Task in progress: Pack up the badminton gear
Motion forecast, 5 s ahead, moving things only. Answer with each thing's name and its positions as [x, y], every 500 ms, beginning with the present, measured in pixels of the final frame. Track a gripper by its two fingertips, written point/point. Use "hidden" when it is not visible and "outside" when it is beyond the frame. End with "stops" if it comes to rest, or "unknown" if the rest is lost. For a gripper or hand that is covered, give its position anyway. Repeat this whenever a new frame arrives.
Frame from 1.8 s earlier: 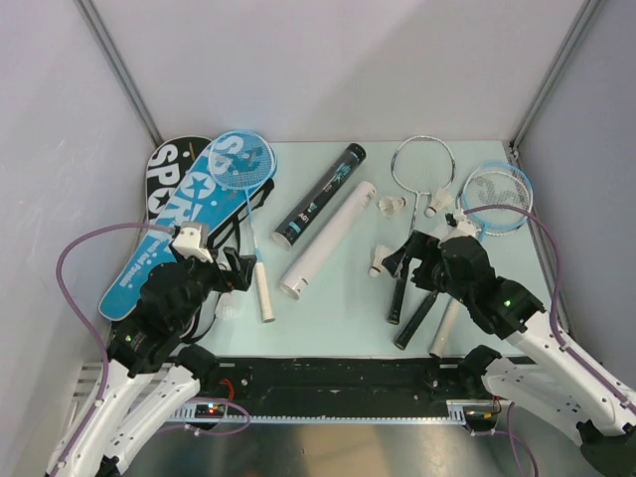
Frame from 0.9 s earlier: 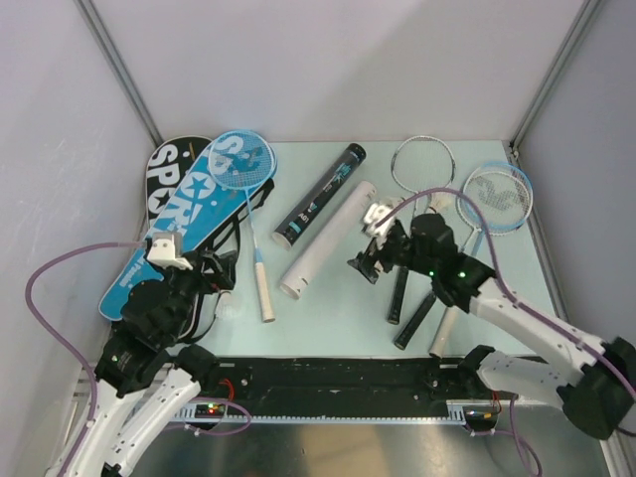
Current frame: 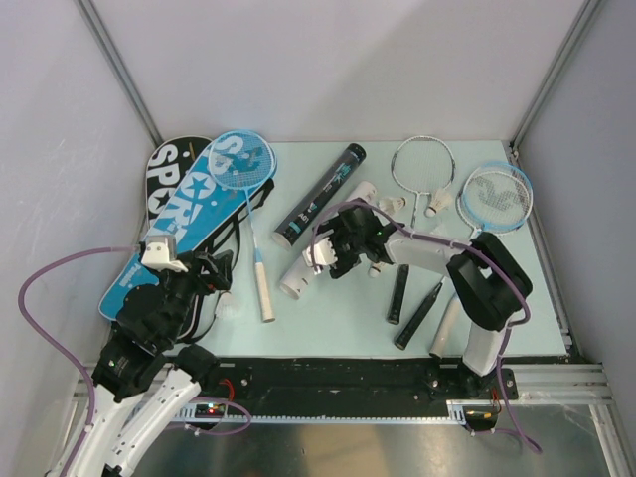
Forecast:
white shuttlecock tube: [327, 240] [324, 241] [320, 241] [314, 236] [314, 244] [316, 258] [312, 269] [307, 281] [308, 290] [311, 297] [316, 301]
clear round tube lid: [289, 289] [287, 292] [277, 275] [282, 232] [298, 199] [304, 196] [296, 204] [284, 216] [281, 221] [276, 227] [265, 210]
robot's left gripper: [194, 250]/[229, 249] [193, 250]/[229, 249] [189, 251]/[224, 248] [181, 239]/[217, 241] [217, 230]/[247, 248] [255, 190]/[275, 210] [292, 190]/[307, 203] [295, 207]/[295, 207] [292, 216]/[292, 216] [287, 221]/[287, 221] [272, 205]/[272, 205]
robot's right gripper: [335, 258]/[324, 230] [328, 255]/[315, 236] [322, 258]/[313, 237] [313, 245]/[318, 220] [308, 259]/[322, 240] [308, 269]/[322, 253] [301, 279]/[313, 261] [299, 286]/[310, 269] [288, 304]/[303, 280] [294, 306]/[302, 289] [300, 313]/[308, 295]

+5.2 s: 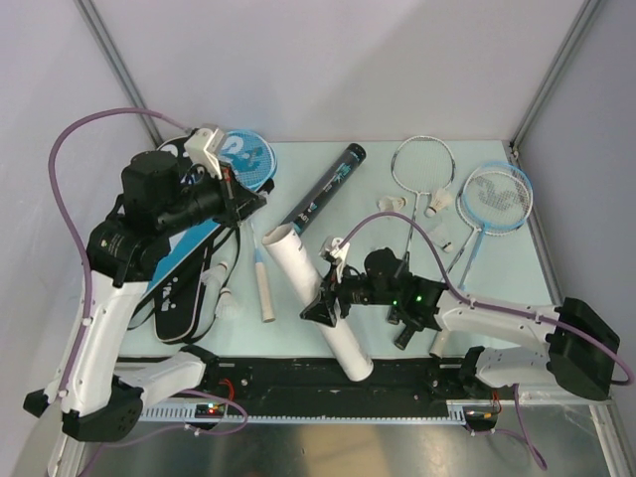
white shuttlecock tube: [318, 302] [351, 293] [408, 271] [405, 272] [403, 274] [398, 276] [396, 279] [396, 281] [394, 283] [378, 280] [368, 273]
clear round tube lid: [260, 202] [251, 233] hidden [310, 285] stops
white shuttlecock: [214, 274] [214, 274] hidden [214, 274] hidden hidden [214, 274] hidden [213, 249] [228, 228] [249, 230]
robot's left gripper: [265, 198]/[265, 198] [254, 220]/[254, 220] [303, 261]/[303, 261] [308, 272]/[318, 272] [259, 244]/[288, 233] [205, 271]/[225, 246] [206, 286]/[216, 268] [216, 277]/[221, 266] [217, 260]/[217, 260] [221, 218]/[221, 218] [243, 227]/[243, 227]
robot's right gripper: [301, 314]/[309, 296] [328, 302]/[339, 285] [379, 275]/[393, 259] [377, 275]/[394, 261] [377, 275]/[395, 262] [373, 276]/[392, 264] [372, 279]/[390, 266] [370, 284]/[387, 270] [370, 287]/[386, 273] [356, 284]/[373, 268] [353, 280]/[365, 257]

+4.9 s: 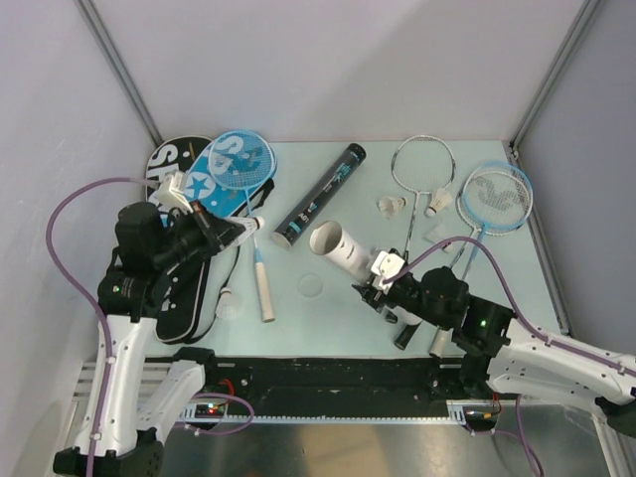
white shuttlecock tube: [368, 274] [371, 266] [370, 263] [359, 264] [355, 265] [355, 265] [358, 268] [367, 278] [374, 285] [376, 289] [372, 290]
white shuttlecock: [247, 227] [258, 242] [271, 258] [277, 267] [288, 265] hidden hidden hidden hidden hidden hidden
robot's left gripper: [243, 226]/[243, 226] [248, 241]/[248, 241] [265, 258]/[265, 258] [275, 266]/[275, 266] [291, 264]/[291, 264] [291, 264]/[296, 264] [278, 255]/[286, 259] [234, 235]/[253, 231] [224, 278]/[235, 263] [234, 304]/[236, 287] [227, 301]/[230, 280]
robot's right gripper: [354, 283]/[367, 261] [361, 267]/[370, 244] [358, 267]/[365, 245] [346, 268]/[353, 246] [339, 268]/[346, 246] [338, 271]/[346, 249] [345, 272]/[355, 250] [353, 282]/[364, 259] [357, 294]/[368, 270] stops

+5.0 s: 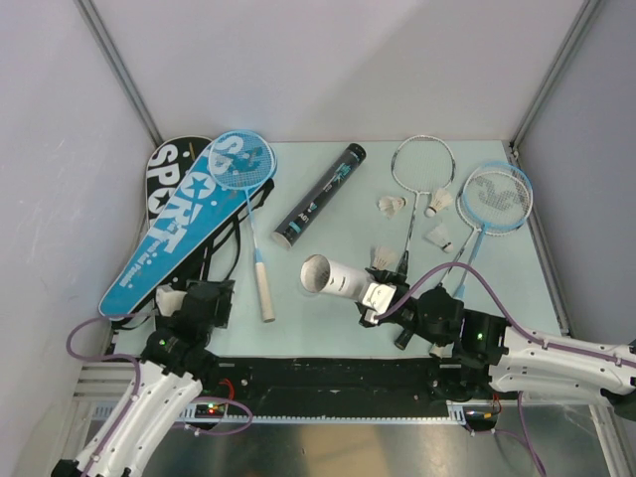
white shuttlecock tube: [372, 290] [371, 291] [371, 291] [371, 291] [369, 292] [367, 291] [361, 284] [364, 274] [352, 279] [349, 278] [346, 277]
white shuttlecock: hidden [228, 302] [228, 301] [226, 299] [217, 282] [211, 263] [227, 242] [267, 265] [275, 276] hidden hidden
robot's left gripper: [228, 302]/[231, 282] [217, 305]/[221, 285] [219, 310]/[221, 292] [219, 301]/[221, 291] [219, 296]/[219, 296] [201, 256]/[201, 256] [231, 239]/[231, 239] [263, 262]/[263, 262] [276, 271]/[276, 271] [288, 272]/[288, 272] [292, 270]/[293, 270]
robot's right gripper: [353, 294]/[364, 271] [351, 295]/[362, 272] [352, 295]/[362, 271] [351, 296]/[362, 272] [351, 296]/[362, 272] [348, 297]/[358, 273] [351, 286]/[359, 263] [354, 278]/[362, 256] [338, 285]/[344, 262] [332, 285]/[338, 262] [328, 285]/[335, 262]

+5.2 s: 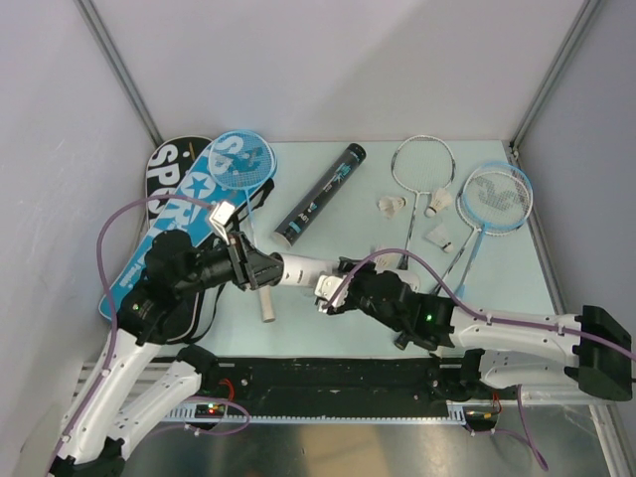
white shuttlecock tube: [345, 276] [349, 273] [345, 266] [335, 244] [330, 242] [327, 246] [326, 251] [322, 252] [312, 253] [298, 254] [287, 255]
robot's left gripper: [287, 266]/[293, 267] [273, 237]/[289, 244] [257, 236]/[281, 251] [295, 267]/[308, 290] [308, 274]/[315, 303] [311, 280]/[316, 301] [310, 277]/[316, 304] [317, 283]/[320, 303] [308, 283]/[314, 302] [292, 280]/[303, 298] [282, 281]/[294, 299]
robot's right gripper: [331, 283]/[338, 260] [337, 282]/[346, 258] [328, 274]/[344, 252] [305, 250]/[322, 231] [299, 252]/[312, 232] [296, 253]/[309, 235] [299, 255]/[309, 240] [296, 257]/[305, 242] [316, 262]/[331, 235] [377, 245]/[405, 242] [428, 227]/[449, 235]

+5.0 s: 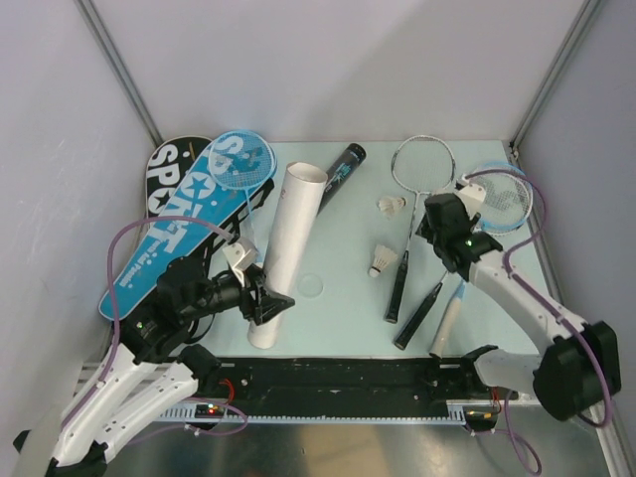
white shuttlecock tube: [286, 255] [282, 256] [282, 258] [286, 260] [287, 255] [296, 256] [303, 258] [306, 259] [307, 259] stops
white shuttlecock: hidden [438, 237] [439, 238] [441, 239] [437, 216] [419, 183] [392, 227] [368, 241] [350, 243] hidden hidden
robot's left gripper: [282, 281]/[294, 299] [280, 282]/[292, 301] [280, 284]/[292, 303] [282, 285]/[294, 303] [277, 275]/[291, 294] [273, 264]/[285, 288] stops
robot's right gripper: [429, 225]/[449, 234] [433, 222]/[449, 232] [437, 224]/[452, 234] [444, 232]/[448, 235] [451, 203]/[451, 203] [435, 176]/[435, 176] [413, 216]/[413, 216] [385, 227]/[385, 227] [353, 233]/[353, 233] [347, 233]/[347, 233] [351, 237]/[363, 227]

